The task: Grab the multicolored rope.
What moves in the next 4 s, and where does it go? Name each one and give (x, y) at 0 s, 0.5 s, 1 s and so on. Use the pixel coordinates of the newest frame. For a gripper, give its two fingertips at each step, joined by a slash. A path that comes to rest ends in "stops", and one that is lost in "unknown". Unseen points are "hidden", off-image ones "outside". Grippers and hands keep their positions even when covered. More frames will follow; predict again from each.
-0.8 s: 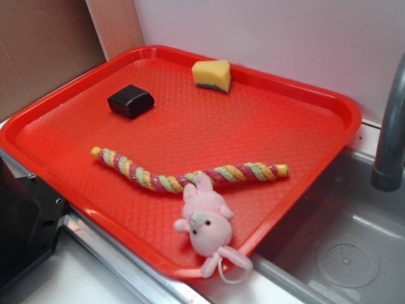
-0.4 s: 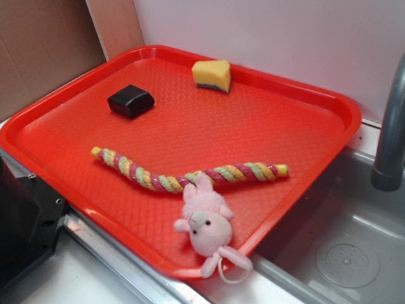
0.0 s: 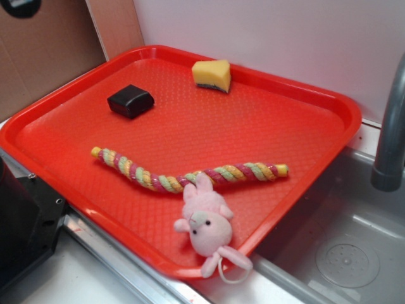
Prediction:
multicolored twisted rope: (188, 179) (188, 179) (188, 179) (188, 179) (190, 176) (193, 172) (154, 135) (105, 89) (76, 61)
robot's right gripper: outside/(34, 8) (75, 33)/(73, 62) (142, 87)/(130, 124) (158, 136)/(132, 173) (166, 164)/(143, 198) (165, 173)/(154, 190) (138, 152)/(133, 166) (104, 93)/(112, 104) (64, 49)/(83, 54)

